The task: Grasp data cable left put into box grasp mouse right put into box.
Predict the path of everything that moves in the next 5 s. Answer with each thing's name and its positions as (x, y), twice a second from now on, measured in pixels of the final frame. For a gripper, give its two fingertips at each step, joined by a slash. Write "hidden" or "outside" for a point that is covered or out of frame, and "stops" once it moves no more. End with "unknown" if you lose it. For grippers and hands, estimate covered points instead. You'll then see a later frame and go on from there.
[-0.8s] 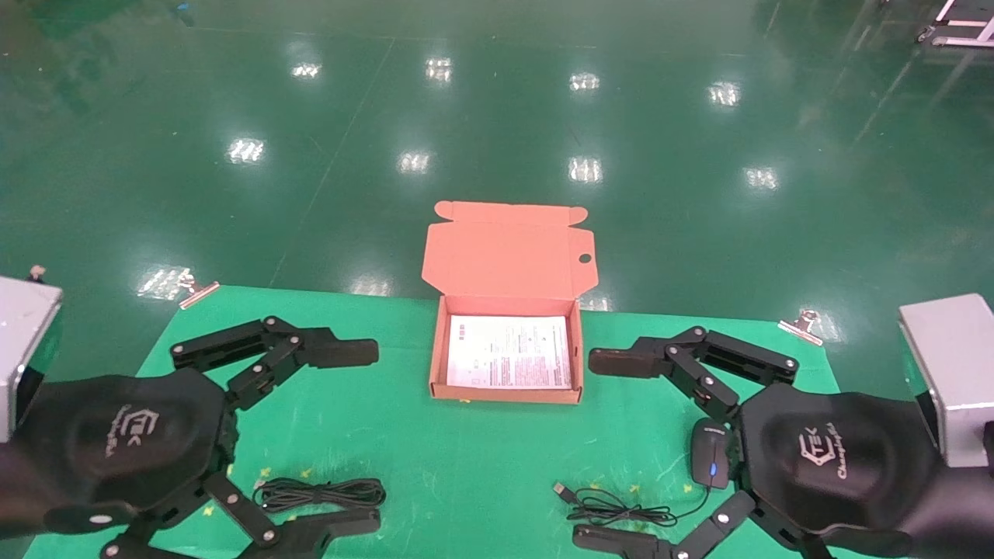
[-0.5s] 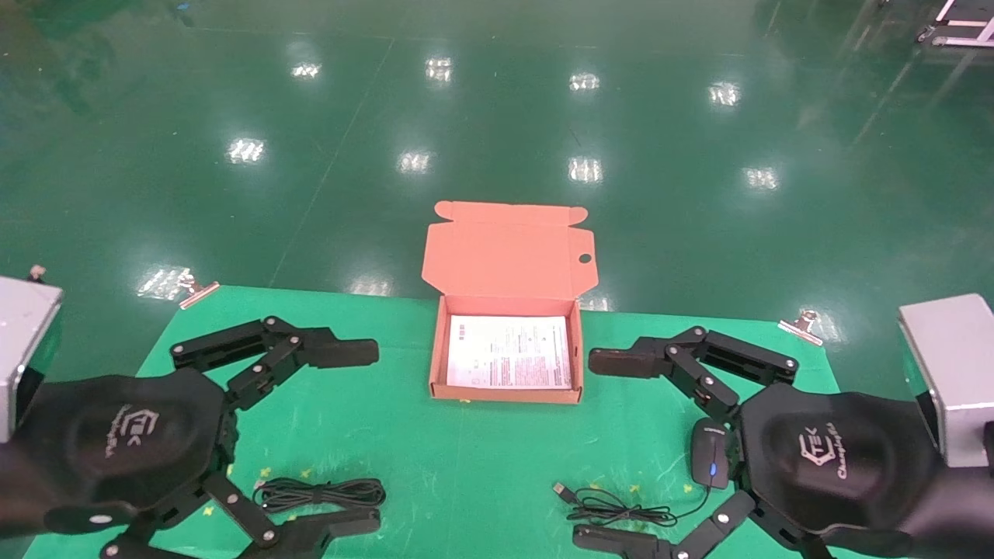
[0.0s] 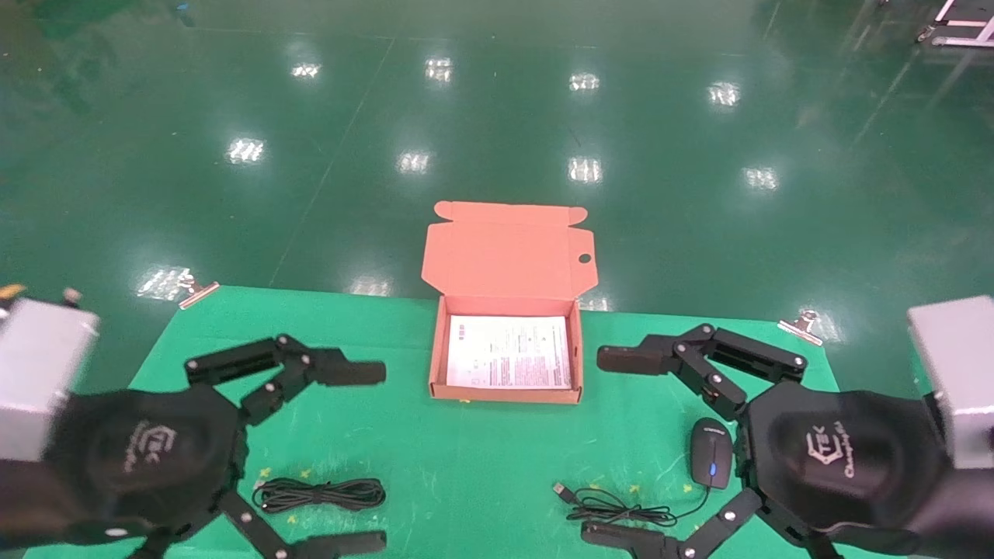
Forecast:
black coiled data cable: (320, 494) (320, 494) (320, 494) (320, 494) (320, 494) (320, 494) (320, 495) (322, 481) (326, 444) (336, 391) (381, 238)
black wired mouse: (710, 452) (710, 452) (710, 452) (710, 452) (710, 452) (710, 452) (710, 452) (710, 442) (710, 416) (687, 372) (570, 203)
robot's left gripper: outside/(389, 442) outside/(376, 509) outside/(349, 499) outside/(334, 507) outside/(334, 501) outside/(330, 498) (323, 556)/(332, 505) (329, 545)/(333, 517) (332, 530)/(334, 520) (350, 427)/(352, 419) (389, 297)/(389, 289)
robot's right gripper: outside/(623, 462) outside/(670, 527) outside/(707, 528) outside/(688, 534) outside/(669, 522) outside/(667, 518) outside/(666, 523) outside/(667, 536) (673, 549)/(671, 541) (670, 390)/(669, 385) (585, 214)/(585, 210)

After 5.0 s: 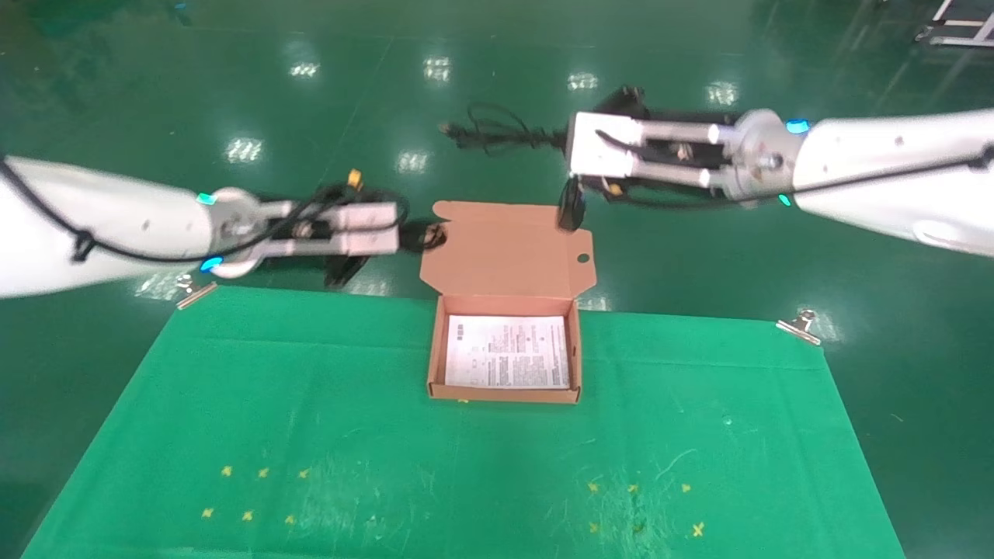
black coiled data cable: (381, 238) (377, 227) (328, 253) (308, 261) (300, 264) (331, 280) (434, 316) (504, 349) stops
black wired mouse: (570, 203) (542, 230) (517, 275) (493, 330) (494, 363) (510, 372) (514, 375) (514, 376) stops
robot's left gripper: (389, 297)/(389, 289) (385, 272)/(385, 264) (338, 295)/(338, 288) (309, 306)/(309, 299) (308, 307)/(308, 299) (332, 318)/(332, 310) (437, 352)/(438, 345) (506, 381)/(507, 374) (511, 381)/(513, 373) (504, 329)/(506, 308) (487, 315)/(481, 268)
robot's right gripper: (585, 214)/(585, 210) (545, 191)/(545, 186) (514, 249)/(514, 245) (484, 314)/(484, 310) (504, 344)/(505, 340) (524, 358)/(525, 352) (589, 340)/(593, 320) (661, 331)/(671, 285) (674, 338)/(687, 280) (677, 300)/(691, 238) (675, 304)/(684, 239)

